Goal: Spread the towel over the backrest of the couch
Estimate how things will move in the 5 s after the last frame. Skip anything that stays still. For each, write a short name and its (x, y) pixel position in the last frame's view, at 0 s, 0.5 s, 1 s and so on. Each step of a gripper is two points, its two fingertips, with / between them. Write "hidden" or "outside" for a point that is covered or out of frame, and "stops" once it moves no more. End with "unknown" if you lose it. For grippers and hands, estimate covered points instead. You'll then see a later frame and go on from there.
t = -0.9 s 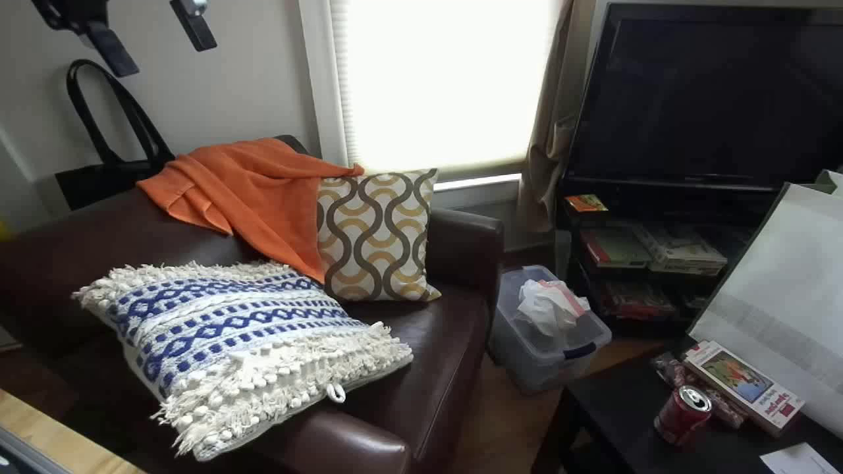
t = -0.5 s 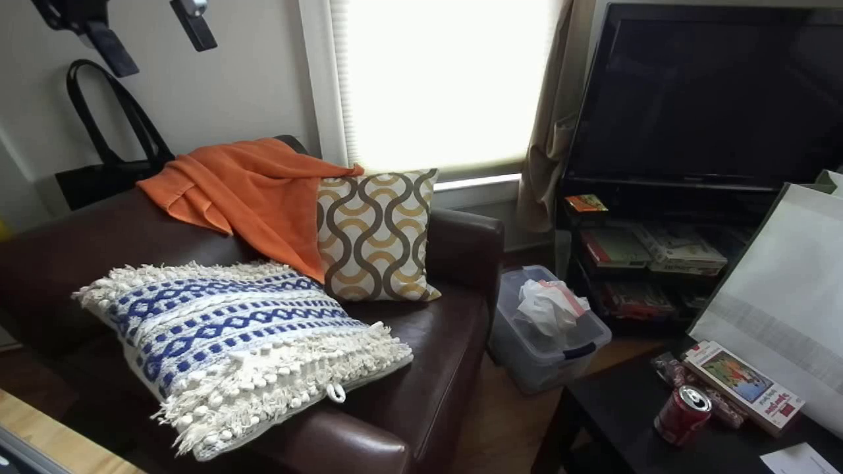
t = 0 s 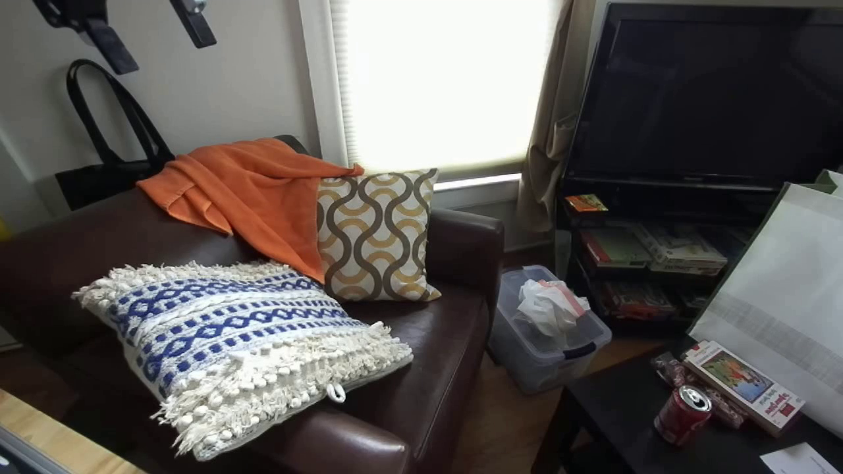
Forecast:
gripper: (205, 48)/(133, 72) outside/(84, 25) (114, 22)/(55, 30) (128, 56)/(78, 49) (163, 87)/(118, 79) (160, 86)/(115, 77) (148, 117)/(101, 108) (170, 159)/(129, 150) (183, 180)/(146, 170) (192, 190)/(158, 179) (187, 190)/(168, 183)

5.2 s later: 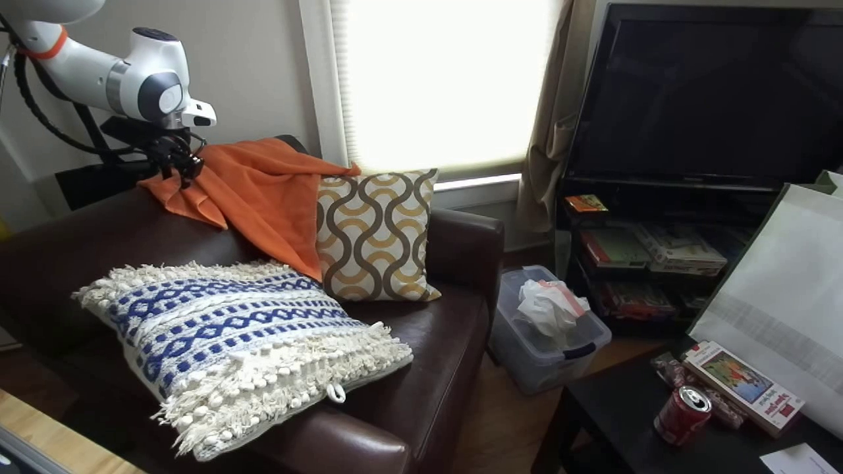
orange towel: (250, 196) (250, 196) (247, 194) (238, 190) (228, 179) (208, 156) (187, 155) (181, 186) (188, 208) stops
gripper: (187, 186)/(170, 178) (186, 178)/(177, 174) (175, 172)/(174, 171) (163, 134)/(162, 133) (181, 85)/(180, 84) (155, 10)/(154, 10) (77, 16)/(75, 16) (64, 86)/(62, 86) (112, 167)/(110, 166) (146, 170)/(127, 164) (190, 143)/(157, 131)

